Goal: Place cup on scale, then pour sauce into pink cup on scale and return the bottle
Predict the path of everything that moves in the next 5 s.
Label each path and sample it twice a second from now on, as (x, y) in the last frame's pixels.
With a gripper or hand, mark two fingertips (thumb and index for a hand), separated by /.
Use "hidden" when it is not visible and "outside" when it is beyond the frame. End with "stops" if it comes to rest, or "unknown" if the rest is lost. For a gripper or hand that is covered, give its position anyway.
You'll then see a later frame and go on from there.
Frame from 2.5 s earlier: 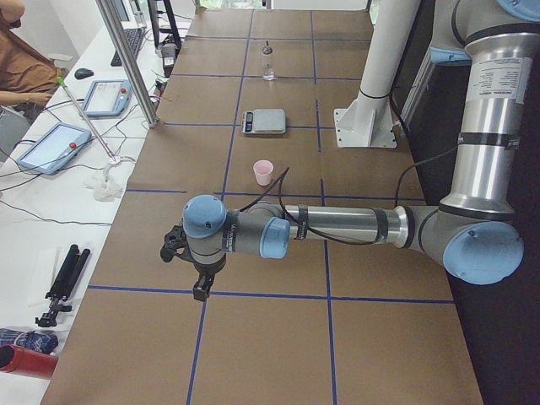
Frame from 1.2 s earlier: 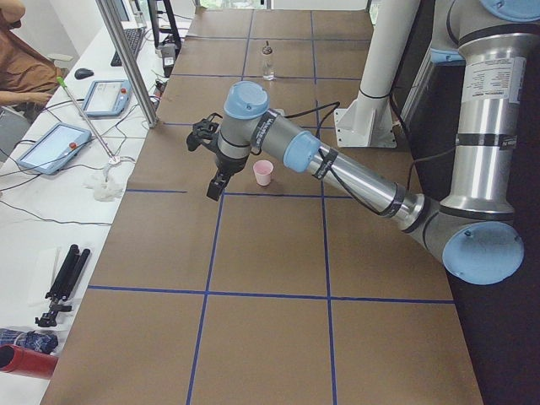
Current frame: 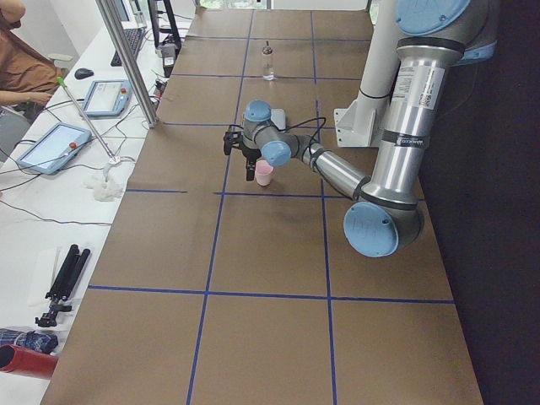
pink cup: (263, 172) (263, 172) (263, 172) (263, 172) (263, 172) (263, 172) (263, 156) (263, 135) (262, 114) (261, 105) (262, 106)
robot's left gripper: (249, 180)/(251, 161) (252, 186)/(254, 168) (254, 186)/(256, 167) (256, 186)/(258, 168) (259, 186)/(261, 168) (261, 185)/(262, 171) (262, 178)/(262, 176) (272, 151)/(272, 150) (264, 119)/(264, 118) (263, 108)/(262, 107) (264, 109)/(264, 109)
robot's right gripper: (260, 1)/outside (259, 0)/outside outside outside outside outside outside outside (257, 1)/outside (262, 6)/(264, 2) (266, 11)/(268, 6)

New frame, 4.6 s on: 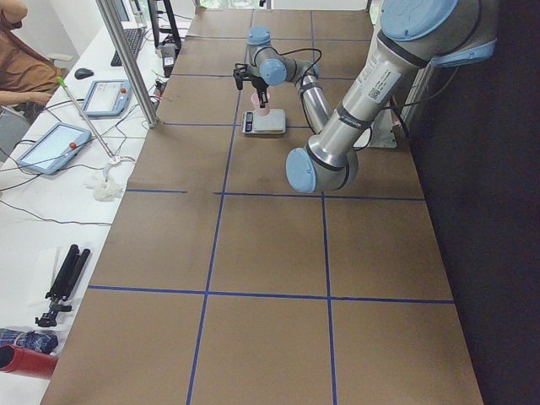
robot's left gripper: (263, 108)/(263, 107) (264, 109)/(264, 109) (266, 112)/(266, 112) (267, 115)/(266, 111) (268, 112)/(265, 98) (262, 102)/(261, 86) (251, 101)/(251, 84) (247, 113)/(250, 96) (243, 123)/(248, 106) stops
robot's right gripper: (262, 6)/(264, 2) (266, 11)/(268, 7) (268, 15)/(270, 10) (271, 16)/(273, 11) (275, 20)/(276, 15) (283, 33)/(284, 24) (285, 42)/(285, 34) (281, 55)/(280, 46) (275, 64)/(274, 55) (273, 68)/(271, 58) (272, 67)/(270, 57)

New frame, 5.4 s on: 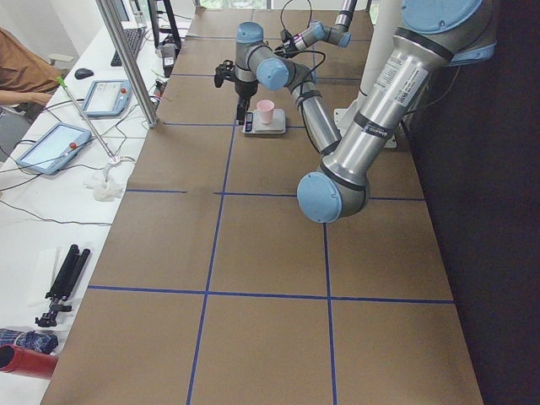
robot's left gripper: (242, 125)/(247, 109) (242, 125)/(247, 109) (242, 125)/(247, 108) (242, 124)/(247, 108) (242, 124)/(247, 108) (242, 123)/(247, 107) (240, 123)/(246, 107) (225, 135)/(234, 119) (196, 173)/(214, 159) (174, 227)/(198, 211) (187, 263)/(209, 243)
robot's right gripper: (271, 69)/(270, 58) (271, 71)/(270, 60) (270, 72)/(268, 61) (267, 71)/(266, 61) (264, 70)/(263, 62) (258, 63)/(256, 56) (249, 59)/(247, 50) (243, 60)/(240, 48) (242, 59)/(238, 47) (244, 60)/(240, 47) (251, 64)/(249, 50)

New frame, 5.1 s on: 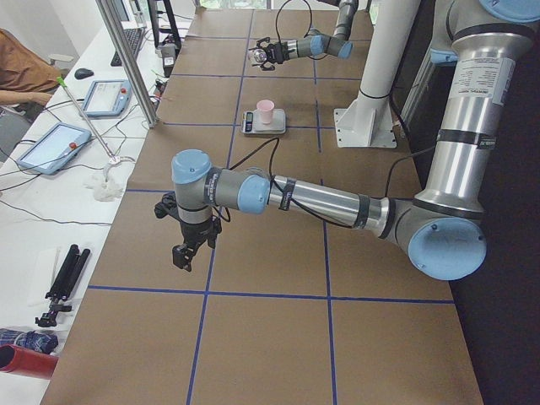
clear glass sauce bottle: (257, 57) (257, 63) (257, 70) (257, 73) stops
robot's left gripper: (188, 268)/(211, 248) (191, 275)/(213, 254) (191, 275)/(213, 254) (189, 275)/(211, 254) (187, 276)/(209, 255) stops
robot's right gripper: (253, 65)/(250, 51) (254, 68)/(251, 55) (252, 74)/(250, 62) (251, 75)/(249, 64) stops

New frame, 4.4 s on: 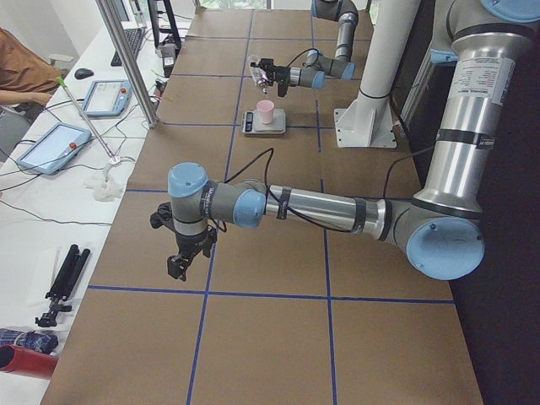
clear glass sauce bottle: (258, 73) (259, 74) (259, 75) (257, 69) (255, 61) (253, 55) (253, 55) (255, 57) (256, 58) stops
robot's left gripper: (183, 278)/(206, 257) (183, 278)/(206, 257) (182, 278)/(205, 257) (179, 275)/(202, 254) (173, 271)/(197, 250) (169, 263)/(194, 243) (168, 257)/(193, 238) stops
robot's right gripper: (252, 75)/(251, 65) (253, 77)/(252, 66) (253, 79)/(252, 66) (252, 77)/(251, 63) (251, 72)/(250, 59) (249, 66)/(249, 56) (248, 63)/(251, 56) (251, 63)/(254, 57) (252, 66)/(255, 59) stops

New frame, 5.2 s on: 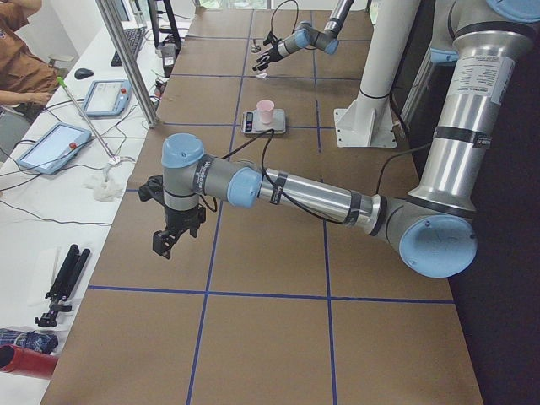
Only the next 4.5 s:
human hand on the left: outside (25, 104)/(26, 111) (27, 106)/(26, 113) (34, 107)/(32, 114) (42, 107)/(39, 114) (45, 105)/(41, 111) (46, 105)/(42, 110) outside outside outside
robot's left gripper: (168, 256)/(192, 237) (168, 257)/(193, 238) (168, 256)/(193, 237) (168, 256)/(193, 237) (168, 257)/(193, 238) (168, 257)/(193, 238) (168, 258)/(193, 239) (167, 257)/(193, 238) (170, 259)/(194, 240) (193, 278)/(214, 255)
robot's right gripper: (255, 69)/(257, 62) (255, 68)/(258, 61) (255, 69)/(259, 59) (258, 71)/(262, 61) (268, 70)/(271, 58) (282, 66)/(284, 53) (293, 56)/(293, 40) (284, 35)/(282, 19) (269, 11)/outside (263, 2)/outside

